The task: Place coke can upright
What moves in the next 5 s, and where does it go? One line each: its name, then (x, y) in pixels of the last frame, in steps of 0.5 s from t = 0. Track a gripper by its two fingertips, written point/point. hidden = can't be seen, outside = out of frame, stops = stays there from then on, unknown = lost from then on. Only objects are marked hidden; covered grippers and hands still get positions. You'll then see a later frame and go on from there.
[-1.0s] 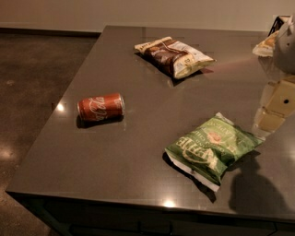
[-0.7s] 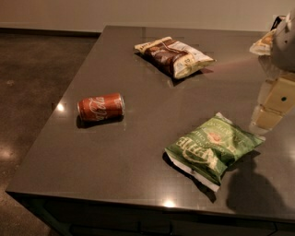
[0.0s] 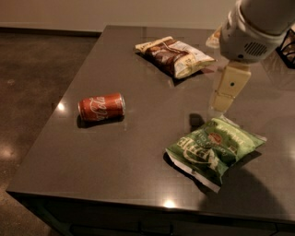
red coke can: (101, 107) (101, 107) (101, 107) (101, 107) (101, 107) (101, 107) (101, 107) (102, 106) (105, 102) (112, 88) (116, 81)
robot gripper: (215, 113)/(208, 44) (185, 108)/(178, 44) (158, 108)/(154, 47) (137, 118)/(135, 60) (122, 127)/(120, 72) (110, 127)/(109, 80) (98, 126)/(97, 88) (90, 123)/(90, 93) (90, 114)/(92, 92) (96, 96)/(99, 77) (100, 86)/(104, 68)

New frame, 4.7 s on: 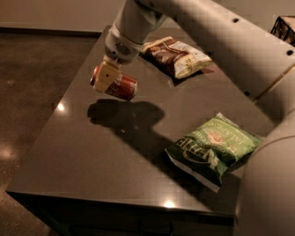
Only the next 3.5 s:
red coke can: (114, 83) (116, 80) (118, 77) (119, 76) (116, 79) (114, 82) stops
robot gripper: (98, 90)/(102, 71) (100, 84)/(106, 66) (103, 78)/(109, 61) (103, 74)/(112, 59) (101, 77)/(109, 62) (99, 80)/(107, 65) stops

